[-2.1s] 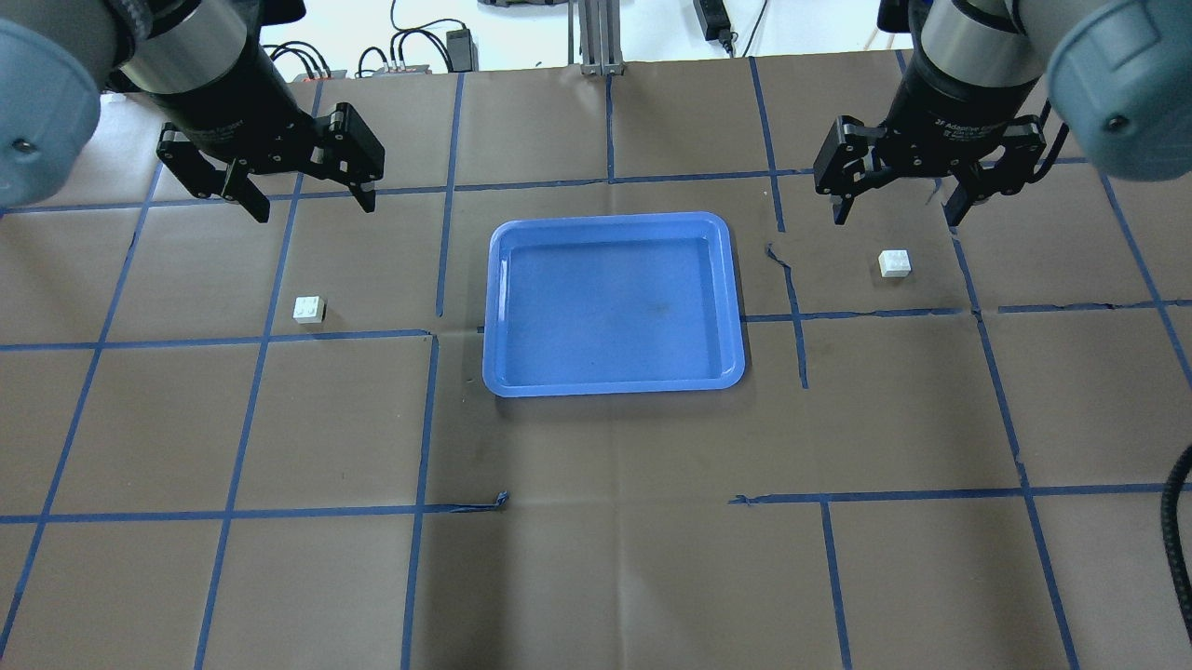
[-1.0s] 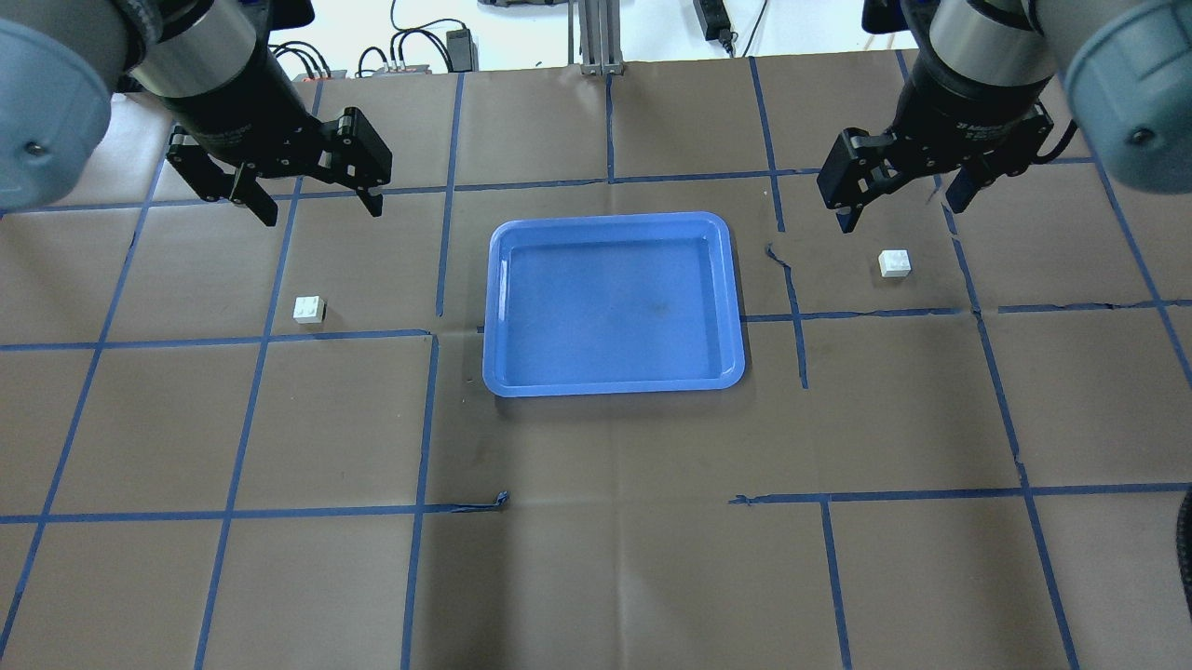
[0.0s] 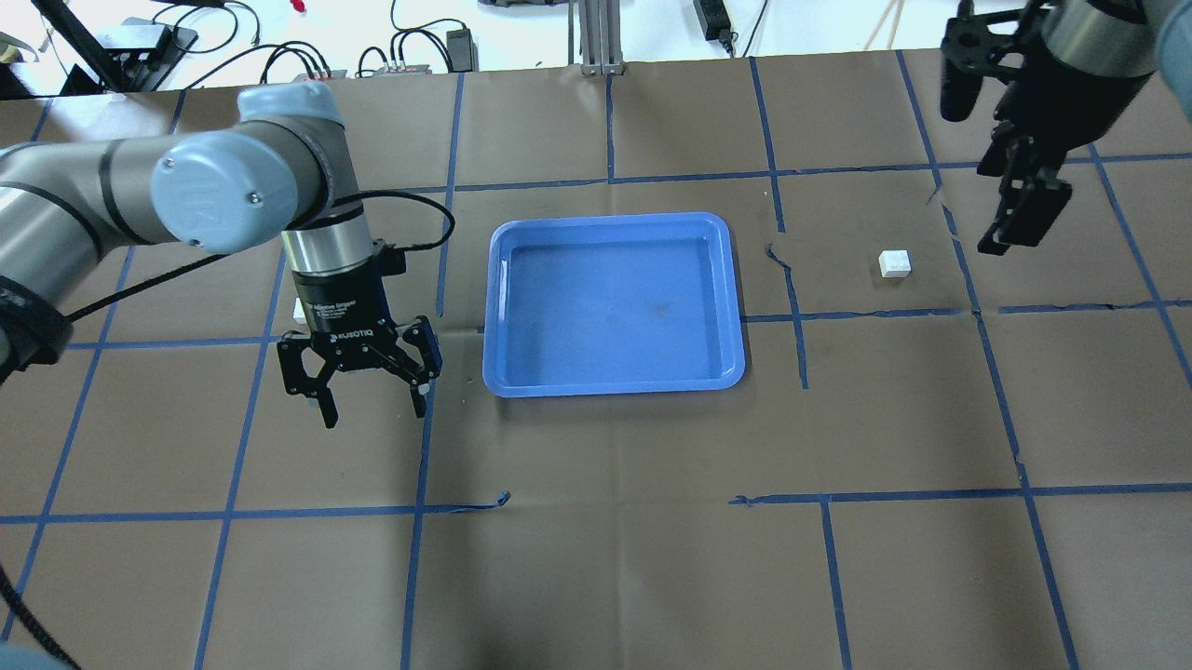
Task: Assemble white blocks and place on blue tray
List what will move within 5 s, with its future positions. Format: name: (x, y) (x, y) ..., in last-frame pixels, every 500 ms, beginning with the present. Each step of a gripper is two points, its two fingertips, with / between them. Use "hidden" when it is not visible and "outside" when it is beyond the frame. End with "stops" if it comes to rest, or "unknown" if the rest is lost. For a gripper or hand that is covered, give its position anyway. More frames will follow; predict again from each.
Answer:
robot's left gripper: (345, 435)/(426, 422) (351, 450)/(428, 443) (350, 404)/(406, 422) (345, 330)/(366, 377) (330, 270)/(328, 324) (319, 280)/(309, 332) (317, 287)/(303, 338) (320, 293)/(308, 340) (313, 299)/(308, 319) (357, 270)/(353, 291) (490, 263)/(490, 284)
robot's right gripper: (983, 249)/(985, 177) (1034, 235)/(1009, 167) (977, 225)/(957, 162) (957, 240)/(943, 180) (929, 265)/(915, 207) (912, 281)/(897, 224) (912, 292)/(896, 236) (916, 297)/(901, 243) (911, 293)/(898, 246) (906, 287)/(897, 251) (905, 271)/(900, 249)

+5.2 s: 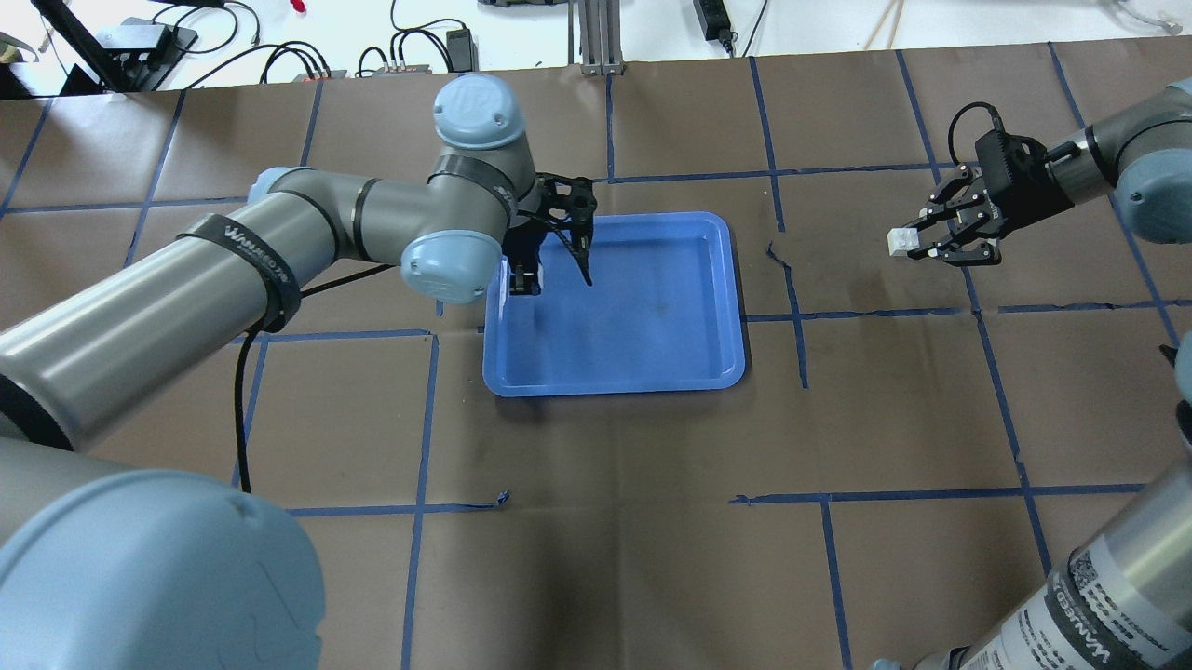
white block: (903, 242) (886, 240) (853, 263) (811, 280) (739, 278) (671, 279) (641, 298) (631, 307) (624, 313) stops
robot's left gripper: (528, 270)/(528, 292) (588, 298)/(587, 320) (601, 299)/(600, 335) (573, 255)/(575, 311) (480, 222)/(491, 287) (391, 203)/(440, 260) (353, 216)/(440, 237) (327, 234)/(426, 231) (321, 241)/(418, 236) stops
robot's right gripper: (909, 261)/(904, 239) (895, 252)/(890, 229) (851, 287)/(845, 263) (836, 297)/(829, 273) (770, 297)/(765, 274) (677, 295)/(675, 272) (646, 312)/(646, 290) (636, 325)/(636, 303) (630, 327)/(630, 305) stops

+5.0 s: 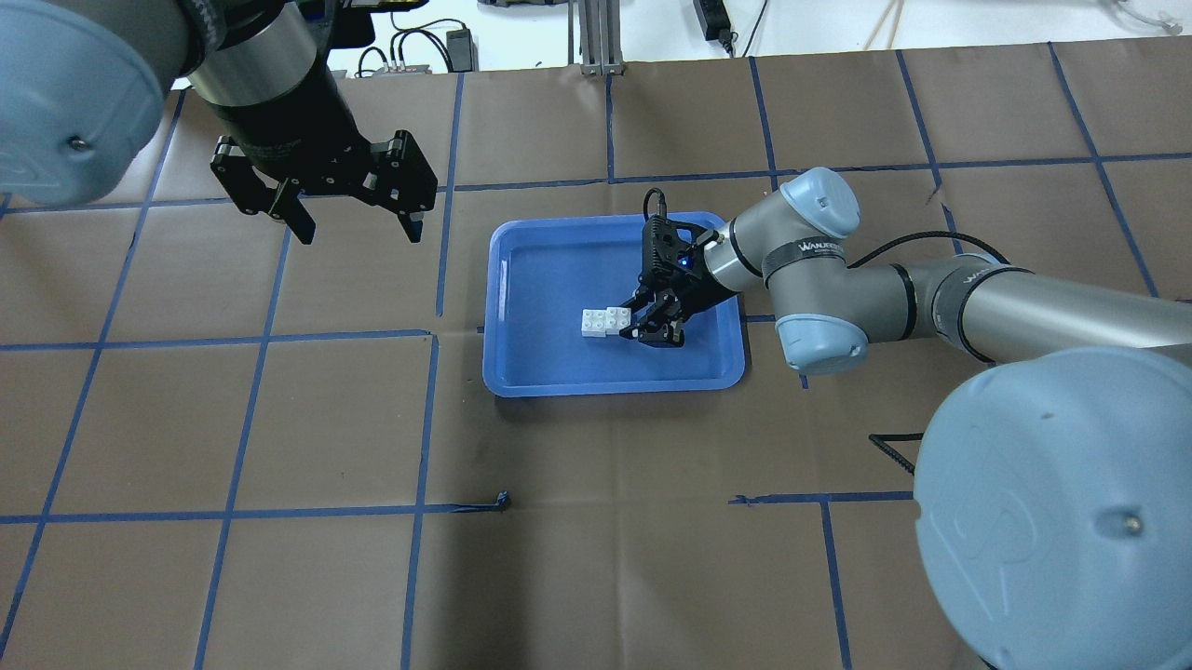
robot's right gripper: (625, 335)/(626, 313) (625, 337)/(626, 315) (625, 340)/(626, 318) (624, 337)/(624, 315) (623, 338)/(624, 315) (624, 340)/(624, 313) (625, 331)/(628, 297) (662, 304)/(678, 252) (727, 269)/(765, 224) (793, 235)/(859, 205) (847, 217)/(947, 206)

